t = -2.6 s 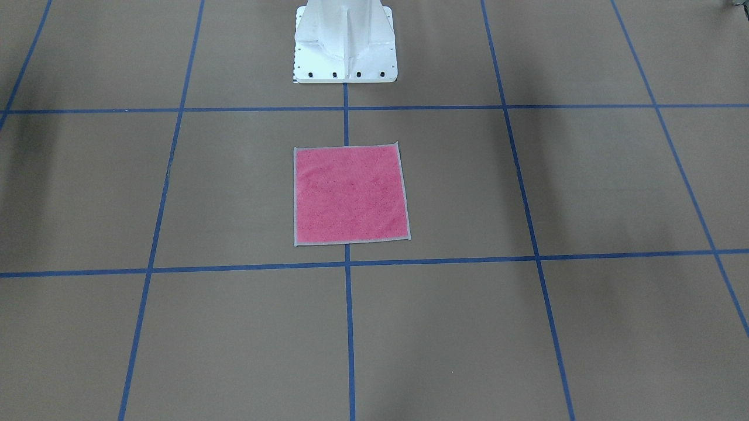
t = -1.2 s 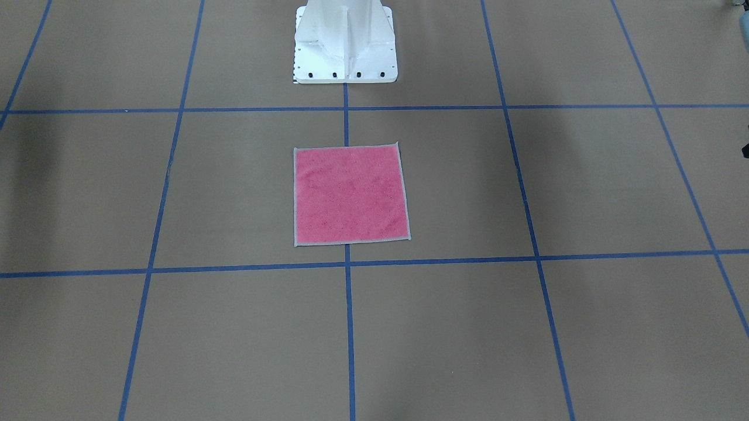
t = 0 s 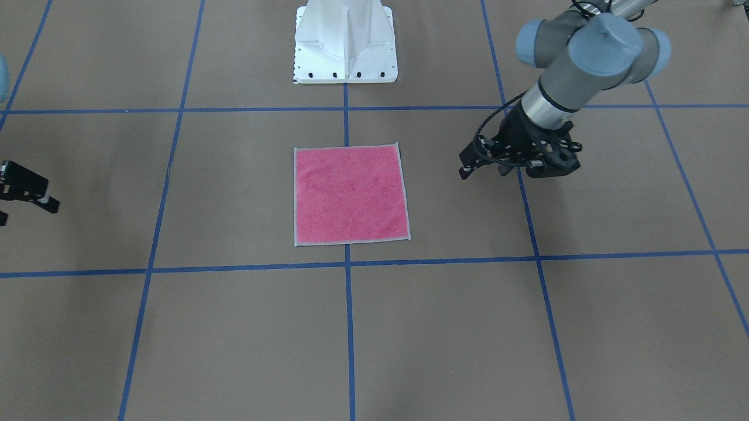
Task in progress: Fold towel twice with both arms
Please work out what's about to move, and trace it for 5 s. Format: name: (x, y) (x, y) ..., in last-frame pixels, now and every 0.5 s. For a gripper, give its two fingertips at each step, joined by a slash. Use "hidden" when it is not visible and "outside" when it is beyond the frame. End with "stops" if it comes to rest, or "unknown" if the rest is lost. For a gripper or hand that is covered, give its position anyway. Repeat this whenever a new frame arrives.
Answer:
robot's left gripper: (499, 174)/(463, 176) (430, 152)/(398, 157) (407, 145)/(375, 150) (405, 146)/(375, 152) (400, 147)/(377, 151) (396, 149)/(380, 152) (387, 150)/(387, 150) (385, 149)/(385, 149) (386, 157)/(386, 157) (389, 164)/(389, 164) (393, 168)/(393, 168)
robot's right gripper: (58, 209)/(10, 221) (147, 197)/(109, 204) (173, 192)/(136, 201) (179, 191)/(141, 200) (179, 192)/(142, 200) (179, 192)/(141, 200) (180, 192)/(142, 199) (207, 185)/(171, 188) (257, 177)/(224, 177) (292, 166)/(259, 165) (313, 156)/(282, 153)

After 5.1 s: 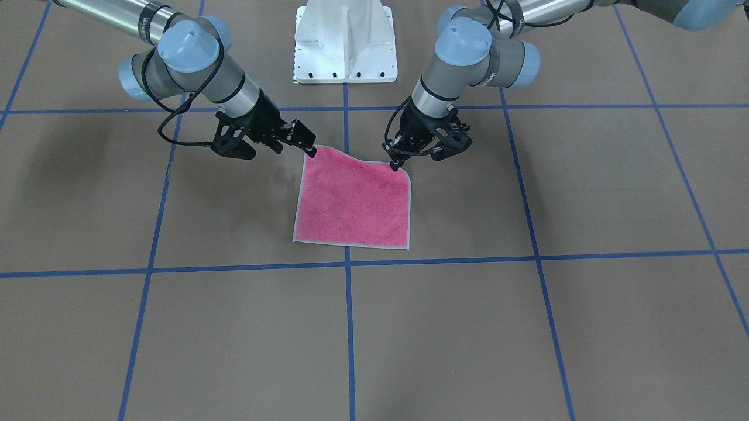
pink and grey towel: (355, 202) (355, 203) (355, 203) (355, 203) (355, 203) (355, 203) (355, 203) (355, 205) (355, 211) (355, 217) (355, 223)
robot's left gripper: (393, 169)/(393, 169) (395, 172)/(395, 172) (396, 172)/(396, 172) (396, 172)/(396, 173) (397, 172)/(397, 172) (397, 172)/(397, 172) (397, 172)/(397, 172) (395, 172)/(395, 172) (400, 180)/(400, 180) (390, 202)/(390, 202) (402, 223)/(402, 223)
robot's right gripper: (314, 156)/(283, 152) (321, 150)/(291, 145) (324, 147)/(296, 137) (326, 148)/(300, 138) (328, 152)/(306, 143) (329, 152)/(317, 146) (325, 150)/(320, 148) (327, 146)/(327, 145) (323, 156)/(323, 155) (311, 178)/(311, 178) (317, 198)/(316, 198)

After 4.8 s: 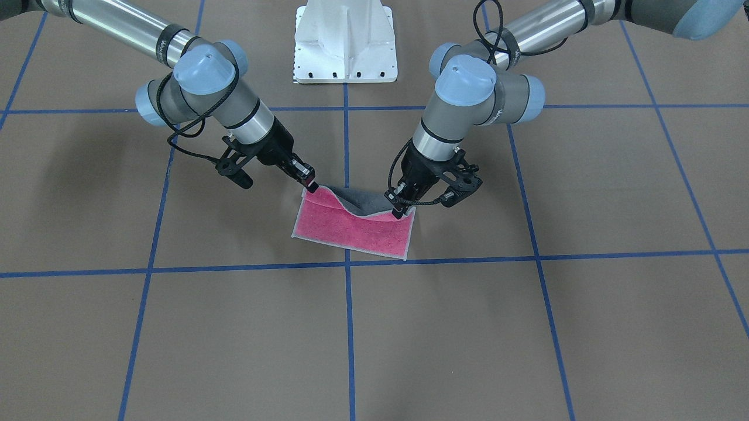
robot's left gripper: (396, 216)/(396, 216) (405, 227)/(405, 227) (405, 232)/(405, 232) (406, 235)/(406, 235) (405, 235)/(405, 235) (417, 227)/(396, 241) (426, 228)/(398, 245) (440, 230)/(413, 250) (446, 230)/(420, 252) stops
robot's right gripper: (315, 190)/(314, 190) (312, 206)/(312, 206) (308, 212)/(308, 212) (313, 219)/(313, 218) (314, 222)/(314, 222) (317, 231)/(301, 219) (315, 232)/(291, 214) (316, 219)/(293, 198) (317, 200)/(295, 180) (317, 199)/(295, 185) (315, 200)/(294, 190)

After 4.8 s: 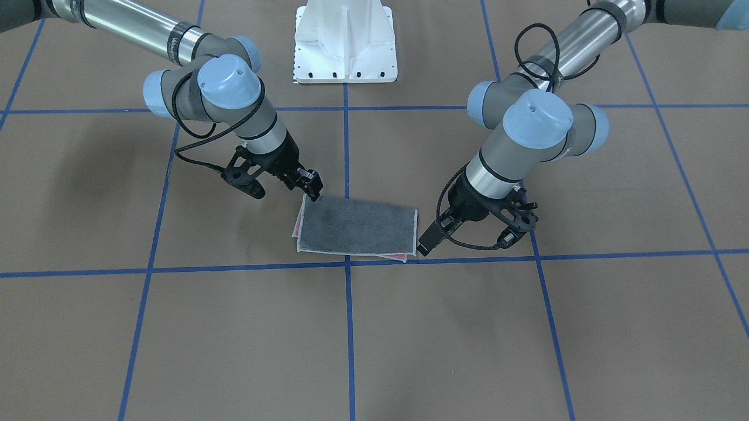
pink and grey towel: (357, 228) (357, 228) (357, 228) (357, 228) (357, 227) (358, 224) (358, 221) (360, 205) (363, 184) (367, 173) (371, 171)
robot's right gripper: (316, 199)/(294, 189) (313, 204)/(292, 195) (314, 214)/(294, 206) (316, 214)/(299, 208) (317, 209)/(306, 206) (315, 205)/(312, 204) (317, 192)/(316, 192) (331, 162)/(331, 162) (350, 132)/(350, 132) (368, 122)/(367, 122) (388, 125)/(387, 125)

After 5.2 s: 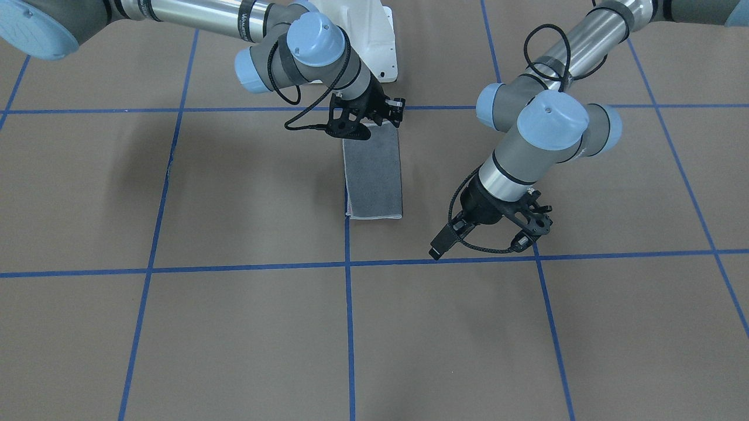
robot's left gripper: (460, 235)/(434, 256) (460, 228)/(434, 248) (450, 195)/(424, 211) (421, 143)/(395, 154) (410, 122)/(384, 130) (402, 119)/(379, 126) (396, 120)/(376, 125) (394, 122)/(377, 127) (389, 124)/(379, 127) (378, 120)/(377, 120) (366, 121)/(366, 121)
robot's right gripper: (398, 125)/(384, 124) (404, 130)/(369, 127) (324, 172)/(287, 168) (264, 204)/(226, 202) (254, 214)/(217, 210) (254, 215)/(216, 211) stops

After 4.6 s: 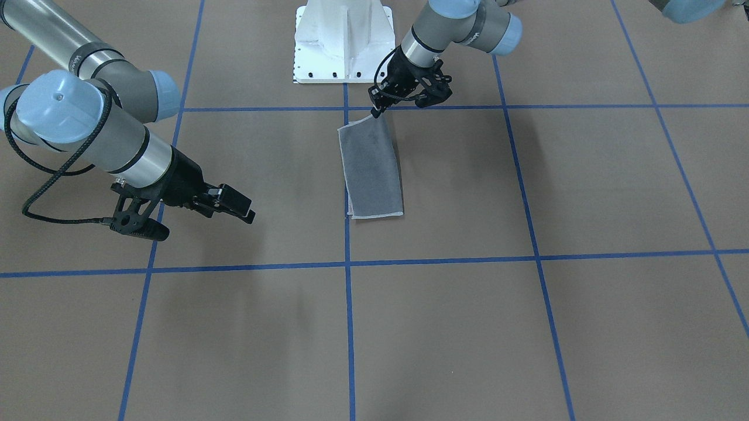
pink and grey towel: (371, 168) (374, 180) (377, 192) (380, 203) (381, 206) (382, 209) stops
robot's left gripper: (374, 116)/(373, 116) (369, 132)/(369, 132) (384, 173)/(384, 173) (380, 181)/(380, 181) (375, 203)/(375, 203) (387, 223)/(387, 223) (389, 230)/(379, 239) (395, 227)/(371, 247) (428, 229)/(400, 247) (500, 222)/(472, 234) (509, 221)/(481, 233)
robot's right gripper: (251, 220)/(214, 214) (252, 219)/(215, 214) (252, 220)/(215, 215) (252, 223)/(215, 217) (252, 223)/(215, 217) (254, 222)/(217, 217) (256, 222)/(219, 216) (261, 220)/(224, 215) (319, 215)/(278, 219) (368, 217)/(328, 230) (375, 217)/(340, 233)

